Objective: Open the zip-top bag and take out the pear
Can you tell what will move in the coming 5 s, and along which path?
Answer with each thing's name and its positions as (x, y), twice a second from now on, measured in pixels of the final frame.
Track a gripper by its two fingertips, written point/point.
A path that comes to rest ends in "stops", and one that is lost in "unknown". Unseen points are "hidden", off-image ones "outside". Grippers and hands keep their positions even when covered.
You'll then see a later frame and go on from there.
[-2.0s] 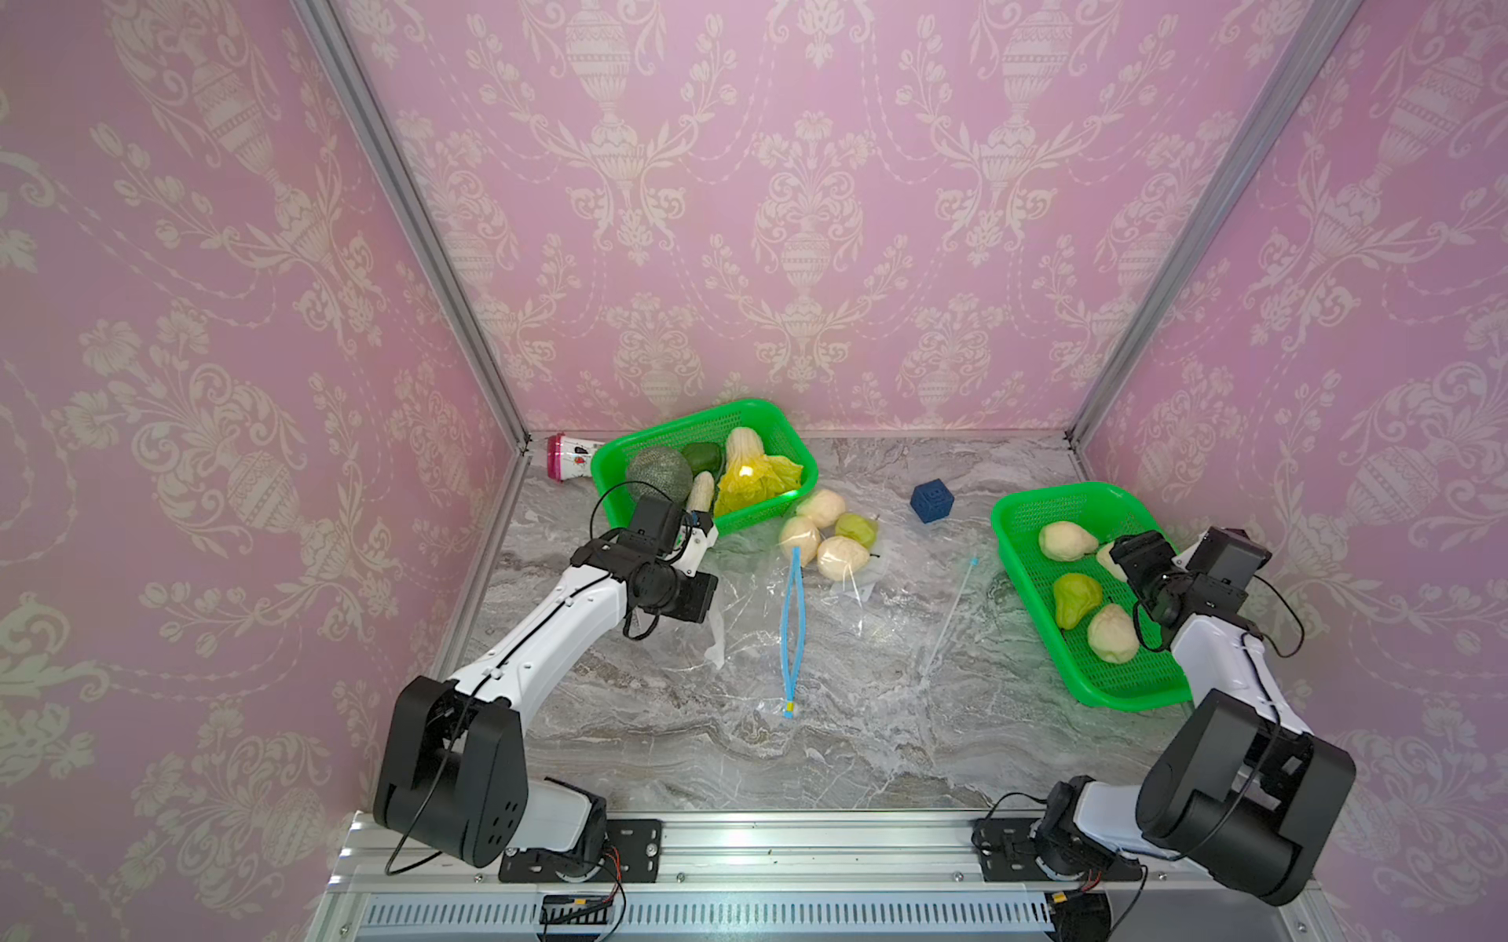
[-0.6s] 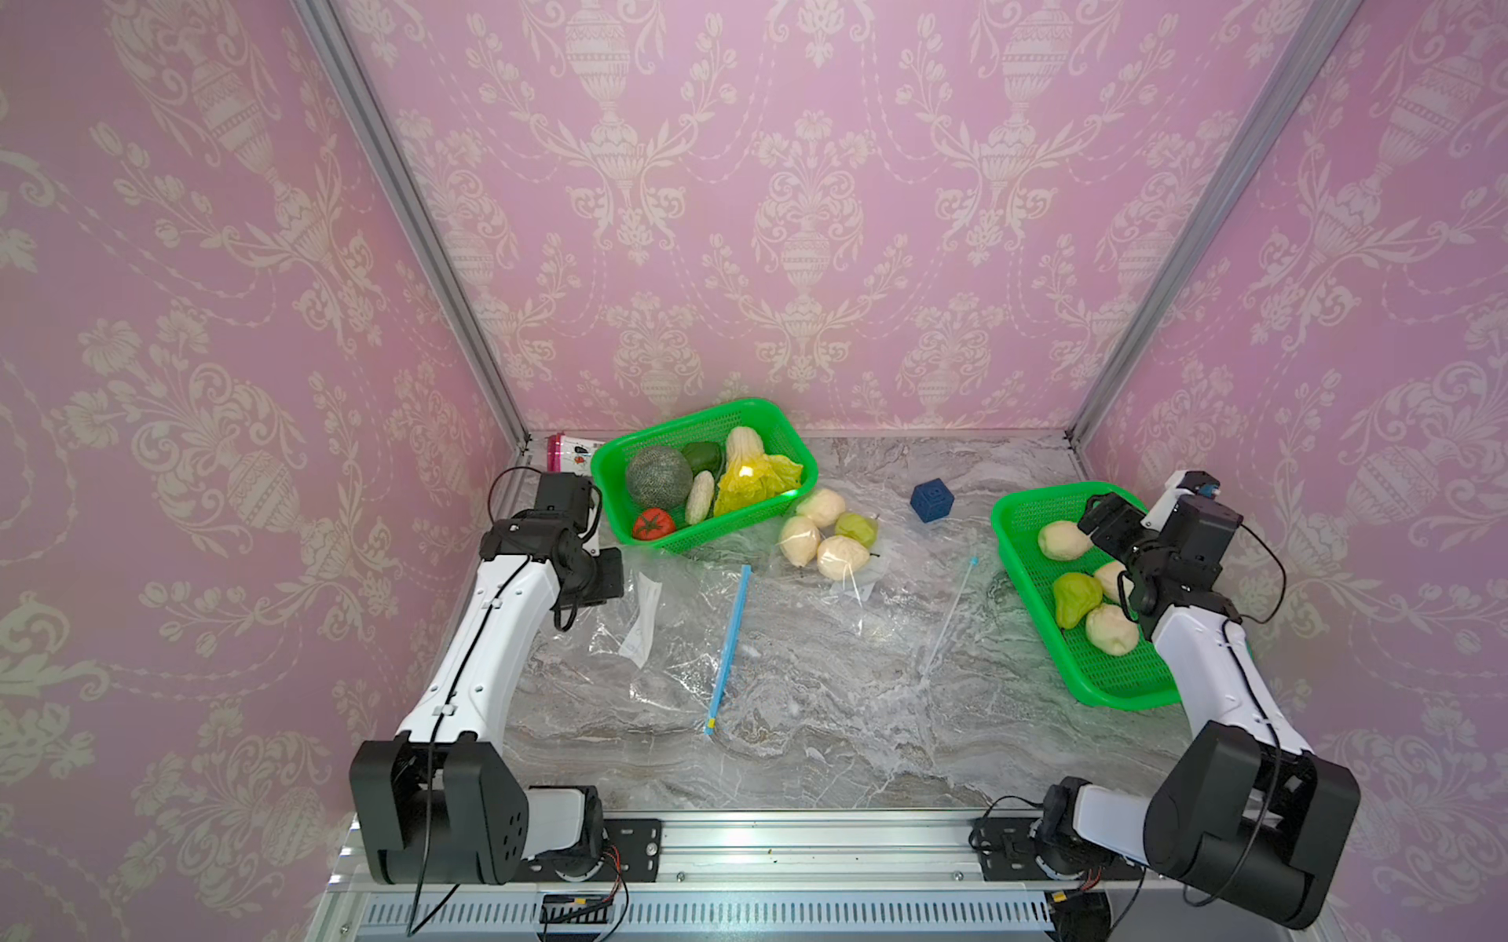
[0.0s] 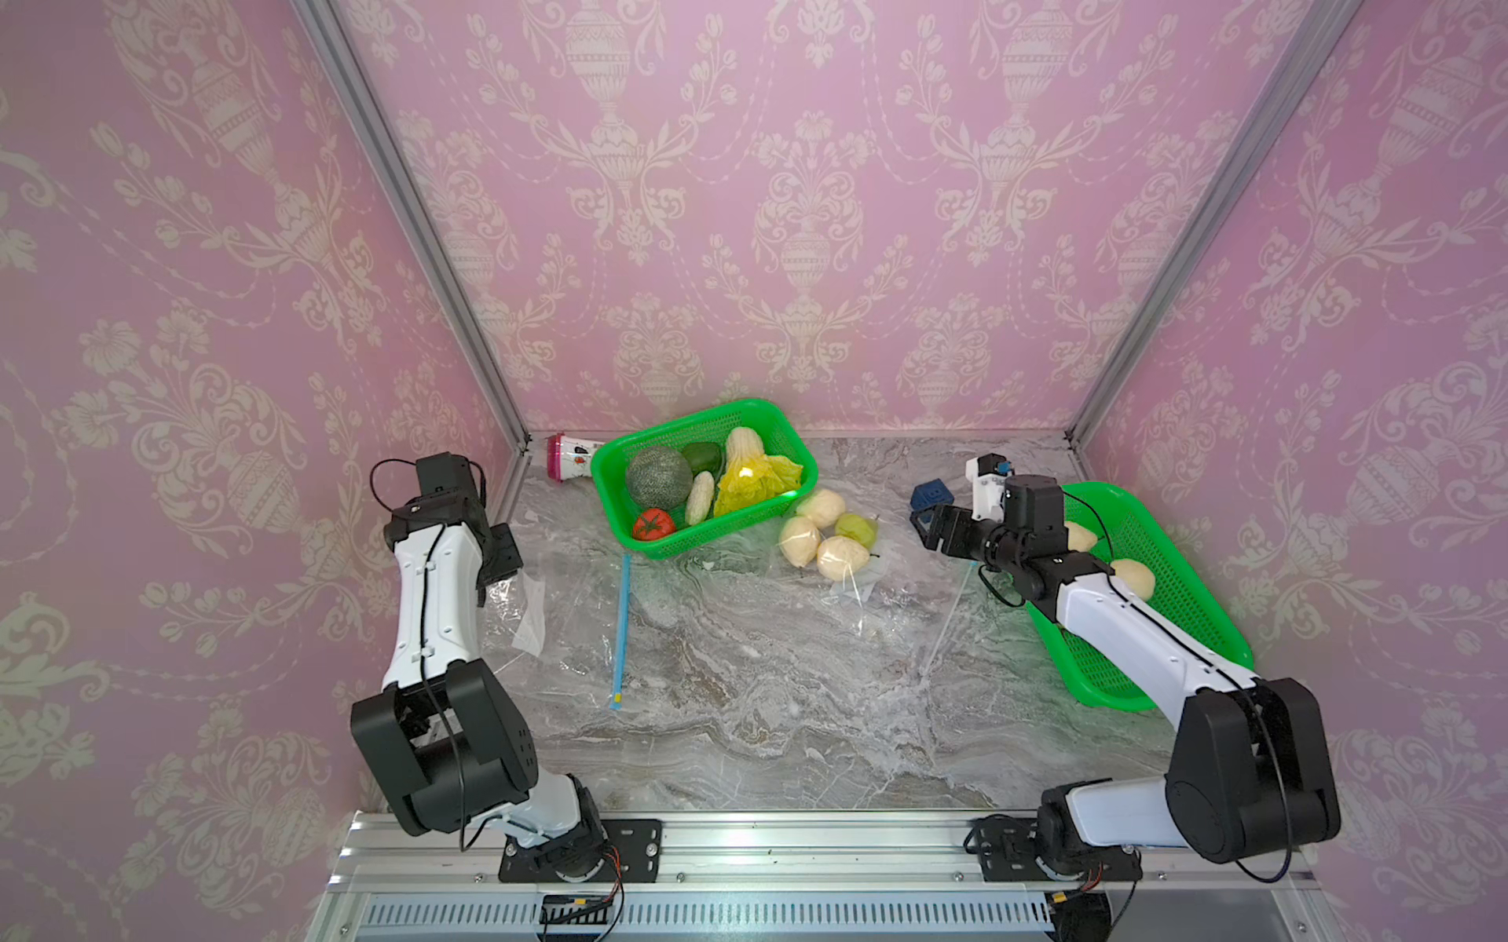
clear zip-top bag of pears: (872, 582) (872, 582) (872, 582) (872, 582) (864, 589) (827, 624) (818, 633) stops
green pear: (855, 532) (855, 532) (855, 532) (855, 532) (848, 539) (811, 575) (796, 584) stops
cream pear: (799, 539) (799, 539) (799, 539) (799, 539) (791, 547) (752, 588) (735, 608) (735, 610) (735, 610) (735, 610) hidden
cream pear: (820, 509) (820, 509) (820, 509) (820, 509) (812, 516) (773, 551) (756, 565) hidden (756, 565) hidden hidden
cream pear: (841, 558) (841, 558) (841, 558) (841, 558) (834, 566) (799, 607) (787, 617) stops
left gripper: (509, 579)/(516, 572) (591, 553)/(596, 523) (727, 582)/(738, 555) (770, 590)/(781, 567) (770, 595)/(778, 576) (731, 640)/(736, 632) (712, 657)/(719, 648) (780, 606)/(796, 584) (858, 589)/(883, 575) (874, 593)/(904, 588) (870, 600)/(903, 598)
right gripper: (912, 516)/(921, 544) (902, 542)/(924, 570) (899, 558)/(924, 586) (898, 569)/(924, 597) (902, 578)/(930, 606) (922, 595)/(948, 621) (933, 612)/(964, 638) stops

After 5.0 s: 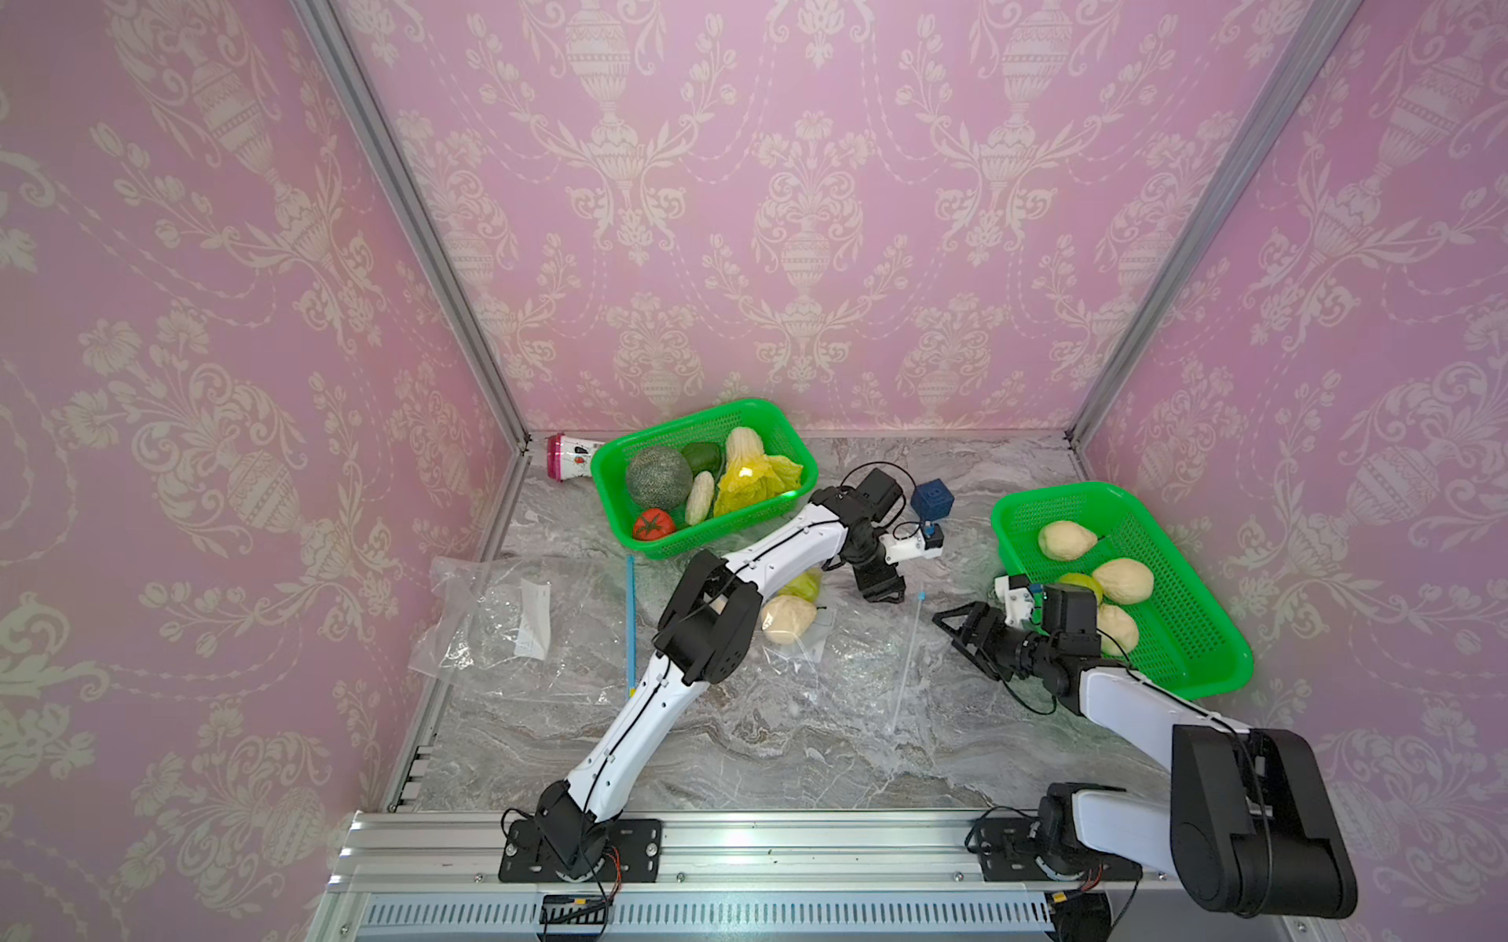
left gripper: (870, 601)/(902, 598) (867, 601)/(900, 598) (872, 604)/(900, 599) (877, 608)/(900, 601) (870, 579)/(885, 571) (848, 556)/(860, 546) stops
right gripper: (933, 617)/(966, 650) (933, 615)/(966, 648) (934, 616)/(966, 648) (935, 617)/(966, 648) (935, 600)/(968, 633) (939, 573)/(970, 613) (929, 544)/(962, 586) (904, 541)/(939, 574) (892, 538)/(926, 567) (885, 538)/(914, 563) (881, 540)/(903, 561)

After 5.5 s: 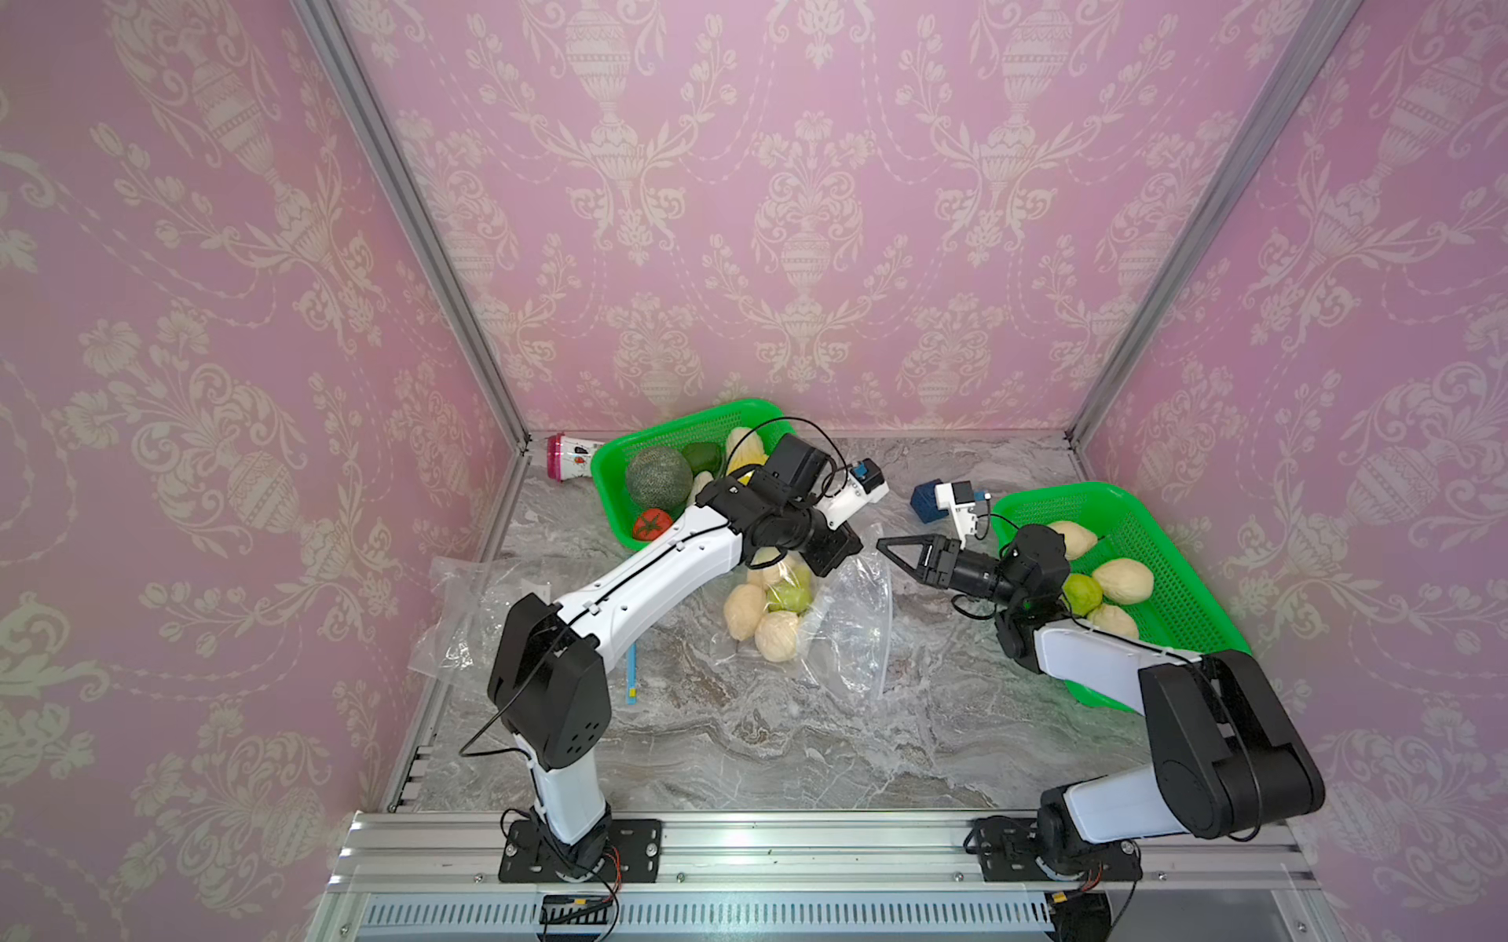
clear zip-top bag of pears: (815, 612) (820, 609) (831, 595) (879, 581) (898, 576) (884, 575) (813, 704) (811, 716) (811, 716) (811, 716) (816, 698)
green pear: (789, 593) (793, 592) (795, 583) (837, 576) (859, 580) (848, 589) (829, 636) (825, 650) (825, 650) (825, 650) (841, 640)
cream pear: (745, 610) (748, 612) (756, 612) (812, 609) (859, 606) (881, 603) (877, 624) (870, 631) (870, 631) (870, 631) (886, 631)
cream pear: (768, 570) (768, 570) (770, 567) (817, 560) (844, 562) (836, 572) (827, 601) (818, 612) (818, 612) (818, 612) (837, 603)
cream pear: (778, 633) (784, 633) (795, 626) (843, 623) (887, 619) (912, 610) (879, 666) stops
left gripper: (846, 558)/(858, 549) (849, 561)/(863, 550) (841, 530)/(855, 520) (843, 499)/(837, 479) (843, 500)/(826, 471) (834, 513)/(820, 478) (829, 525)/(815, 497) (770, 612)/(780, 591) (757, 648)/(766, 626) (769, 655)/(777, 639) (793, 630)/(799, 619)
right gripper: (877, 542)/(893, 558) (878, 538)/(890, 550) (882, 520)/(888, 529) (893, 487)/(900, 497) (903, 480)/(904, 492) (907, 490)/(898, 509) (921, 518)/(898, 535) (928, 551)/(905, 572) (930, 561)/(901, 582) stops

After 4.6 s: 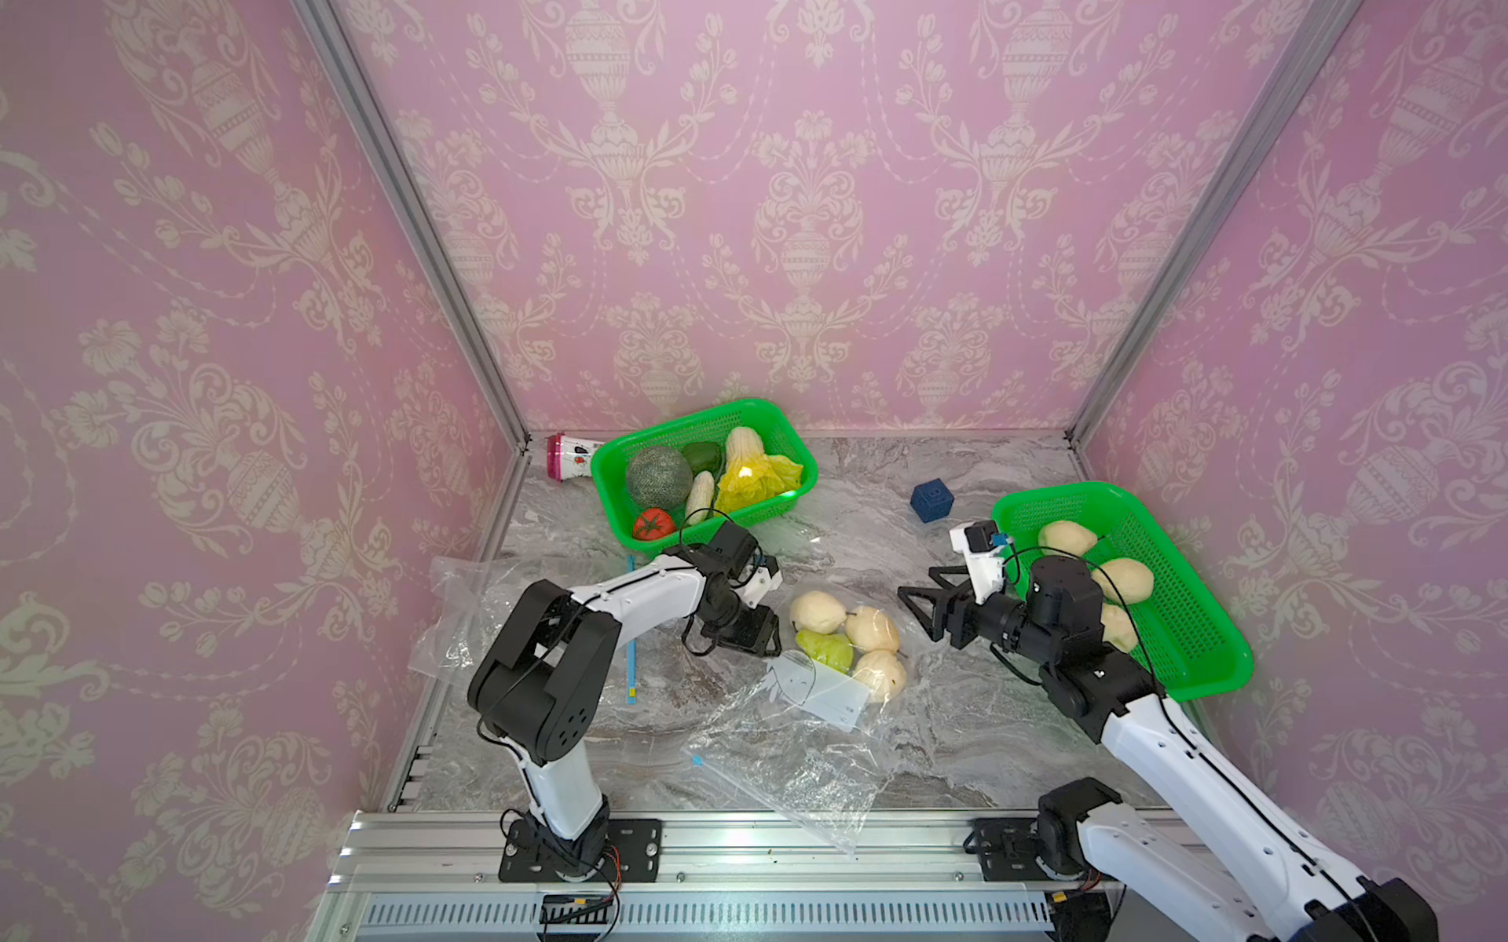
clear zip-top bag of pears: (811, 716) (817, 693) (817, 664) (811, 629) (811, 651) (811, 673) (811, 683) (815, 678) (820, 674) (825, 669) (839, 617)
green pear: (825, 650) (846, 637) (854, 616) (853, 589) (841, 605) (828, 621) (822, 629) (818, 633) (814, 638) (811, 643) (836, 605)
cream pear: (870, 631) (890, 631) (898, 619) (895, 596) hidden hidden (860, 589) stops
cream pear: (818, 612) (842, 601) (856, 583) (862, 558) (843, 565) (824, 571) (815, 575) (817, 573) (818, 571) (820, 570) (829, 558)
cream pear: (879, 676) (885, 677) (882, 663) (870, 633) hidden hidden hidden hidden hidden (870, 629) hidden
left gripper: (773, 655)/(780, 641) (799, 624)/(804, 613) (808, 591)/(813, 583) (803, 556)/(808, 549) (769, 595)/(774, 586) (735, 634)/(739, 623) (714, 664)/(719, 652) (723, 663)/(727, 652) (731, 661)/(736, 652) (740, 659)/(745, 652) (799, 570)/(803, 563)
right gripper: (928, 570)/(898, 591) (928, 572)/(898, 590) (918, 582)/(887, 598) (898, 601)/(867, 615) (878, 608)/(848, 630) (858, 616)/(829, 645) (855, 626)/(827, 659) (862, 622)/(833, 654) (870, 617)/(840, 648) (877, 612)/(846, 643) (862, 568)/(829, 598)

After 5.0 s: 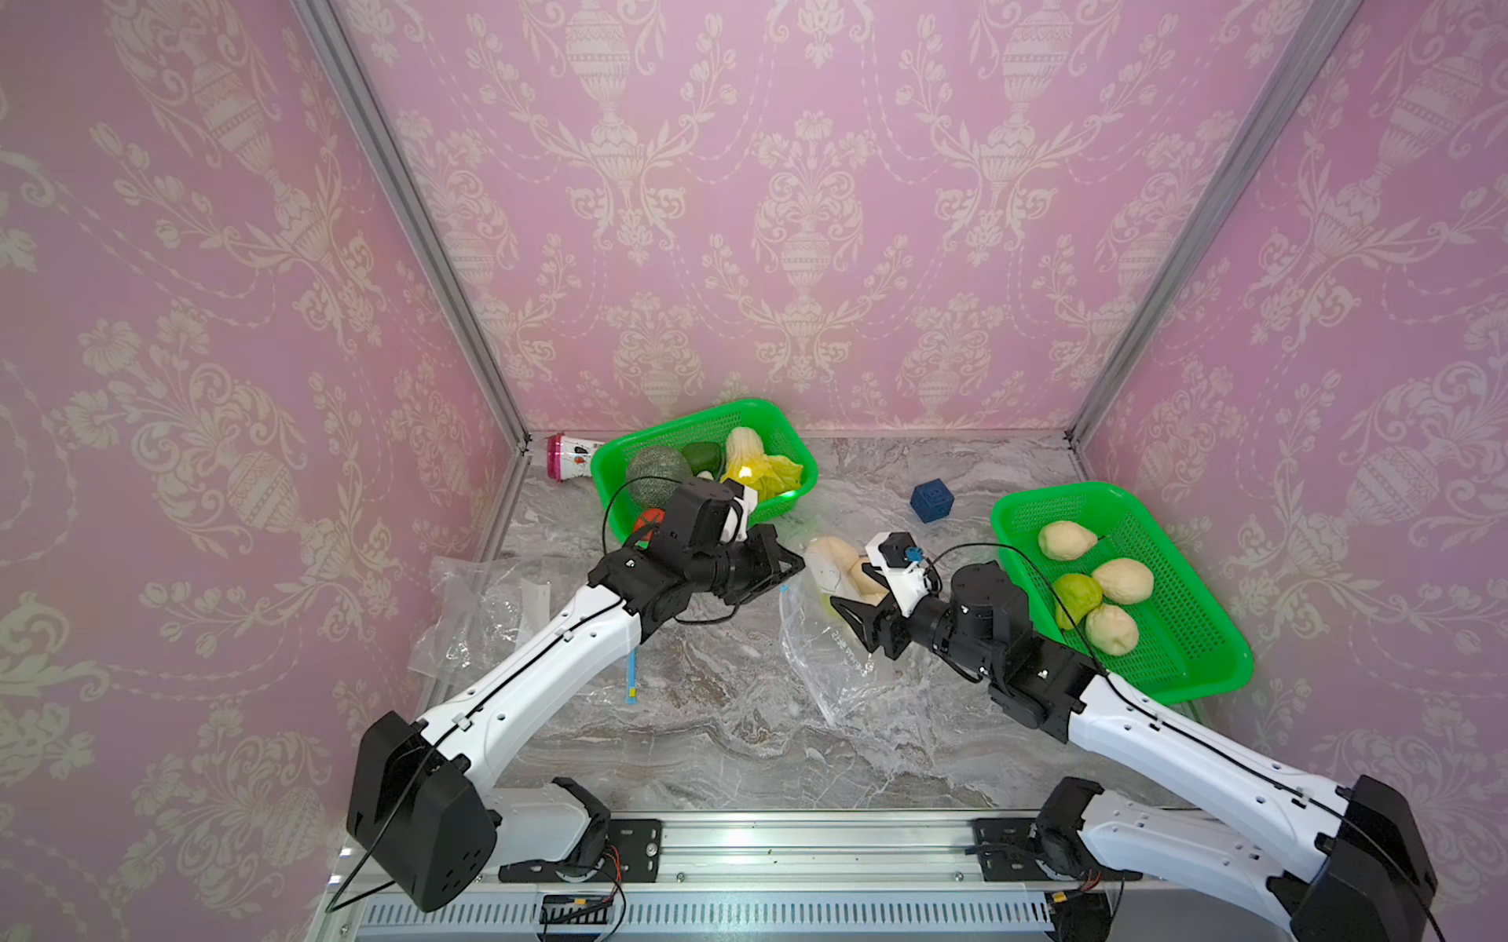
clear zip-top bag of pears: (839, 617) (832, 568) (813, 601) stops
green pear: (836, 605) (820, 579) (818, 603) (818, 605) (815, 608) stops
cream pear: (867, 579) (851, 544) (813, 601) (813, 603) stops
cream pear: (829, 558) (794, 575) (789, 638) (792, 643) stops
cream pear: hidden (874, 575) (834, 577) stops
left gripper: (799, 570)/(803, 563) (827, 511)/(832, 504) stops
right gripper: (862, 568)/(829, 598) (874, 546)/(841, 579) (862, 546)/(846, 560) (865, 546)/(853, 558) (884, 532)/(871, 544) (888, 530)/(865, 553) (882, 529)/(858, 553) (876, 528)/(852, 553) (871, 526)/(852, 550) (883, 528)/(868, 546) (894, 532)/(877, 553)

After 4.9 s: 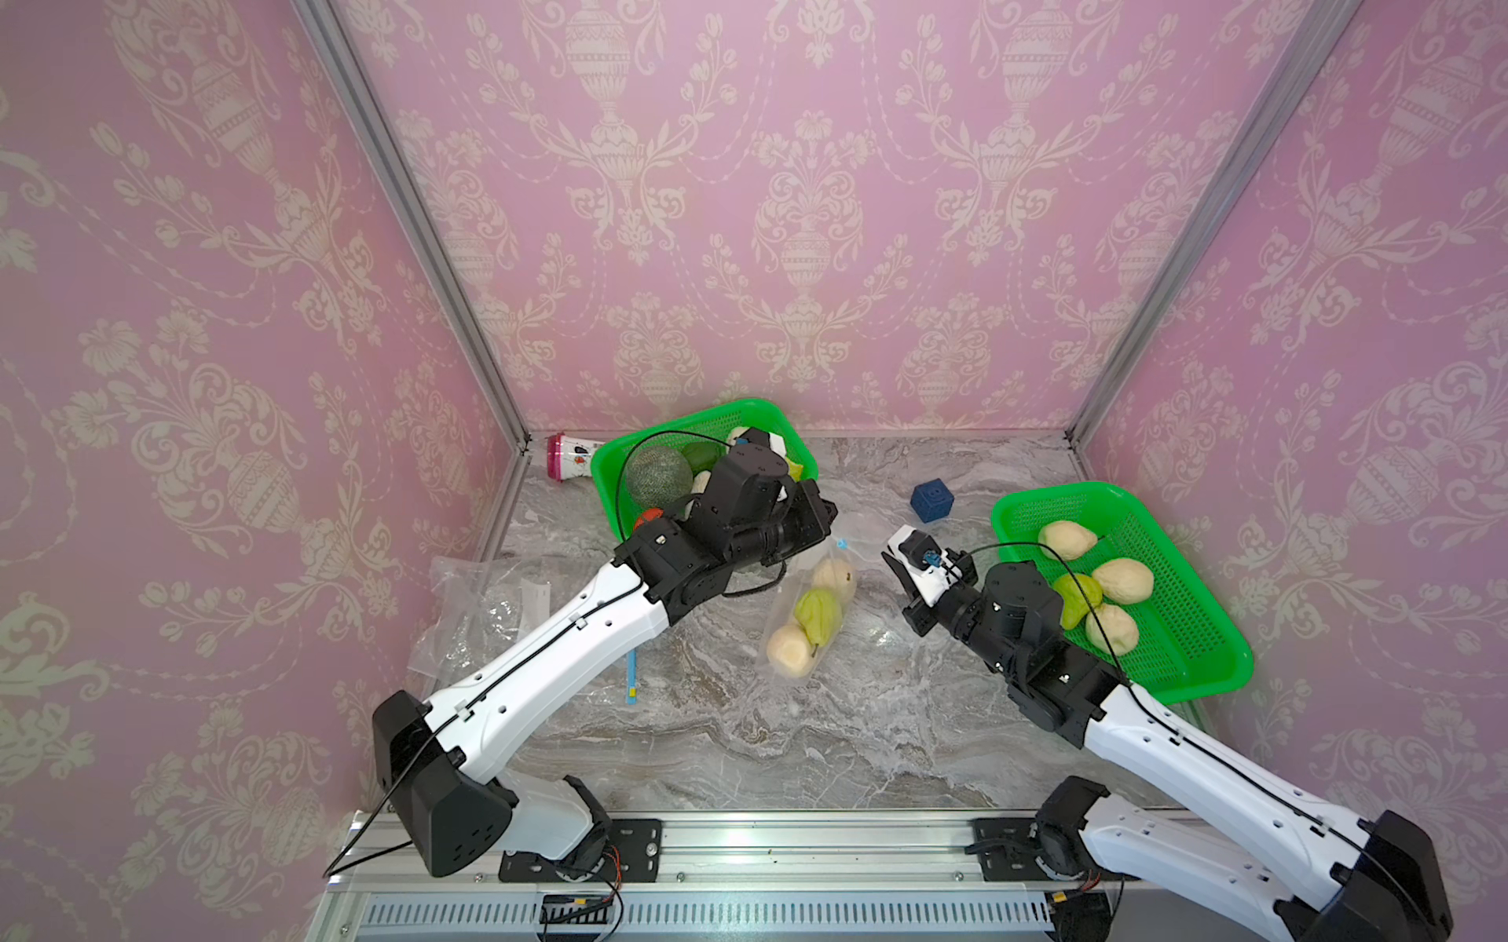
clear zip-top bag of pears: (813, 605) (813, 609) (810, 611) (806, 609) (804, 606) (805, 603) (804, 586) (844, 579) (875, 597) (901, 613) (903, 618)
green pear: (815, 617) (817, 619) (816, 622) (812, 619) (807, 617) (806, 619) (806, 602) (815, 580) (851, 584) (880, 587) (886, 589)
cream pear: (789, 650) (789, 654) (789, 658) (784, 654) (775, 647) (775, 647) (766, 623) (786, 560) (824, 559) (856, 558) (861, 560)
cream pear: (834, 579) (834, 581) (830, 582) (827, 580) (831, 583) (834, 580) (834, 581) (843, 616) (850, 627) (858, 636) (871, 634)
left gripper: (829, 520)/(836, 511) (833, 524)/(838, 517) (828, 530)/(833, 523) (813, 524)/(817, 517) (810, 520)/(815, 513) (809, 522)/(813, 515) (835, 502)/(837, 495) (865, 498)/(872, 491) (866, 516)/(881, 507) (864, 535)/(885, 525) (849, 558)/(866, 549)
right gripper: (898, 532)/(881, 553) (878, 530)/(860, 553) (880, 515)/(848, 553) (884, 537)/(850, 579) (874, 551)/(849, 583) (849, 536)/(852, 568) (847, 551)/(842, 573) (865, 581)/(858, 592) (900, 595)/(893, 603) (930, 606)/(923, 613) (938, 612)/(931, 619)

